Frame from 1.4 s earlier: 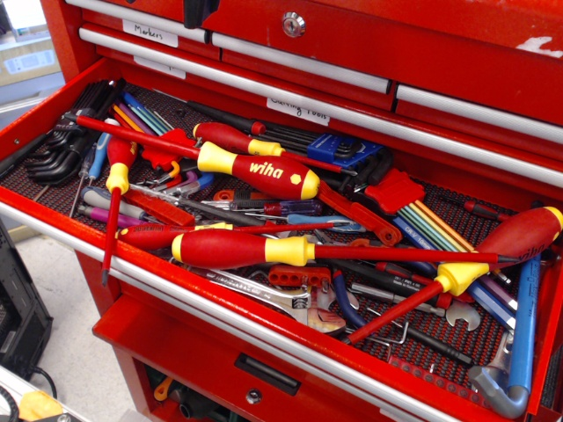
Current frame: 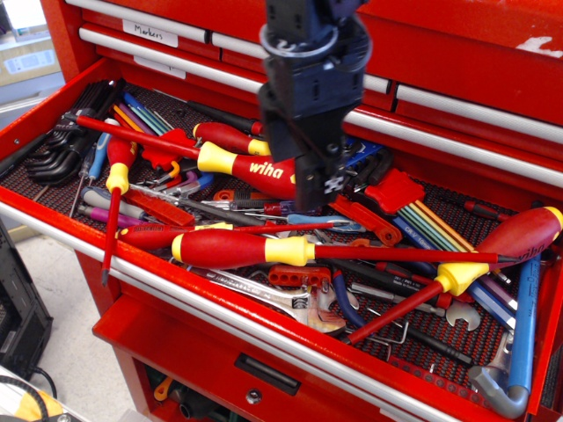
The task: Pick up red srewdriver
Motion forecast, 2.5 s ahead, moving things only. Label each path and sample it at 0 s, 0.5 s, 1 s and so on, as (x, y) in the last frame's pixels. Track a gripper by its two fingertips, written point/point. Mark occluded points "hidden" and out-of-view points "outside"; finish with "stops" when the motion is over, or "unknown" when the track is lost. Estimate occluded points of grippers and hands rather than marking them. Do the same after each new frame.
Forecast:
long red and yellow screwdriver: (299, 251) (299, 251) (299, 251) (289, 231) (280, 210) (270, 189)
red and yellow Wiha screwdriver: (224, 162) (224, 162) (224, 162) (220, 163) (216, 164) (212, 165)
black robot gripper: (312, 206)/(280, 161) (309, 244)/(282, 198) (289, 277)/(267, 231) (279, 258)/(261, 217) (269, 240)/(254, 203) (260, 221)/(247, 189)

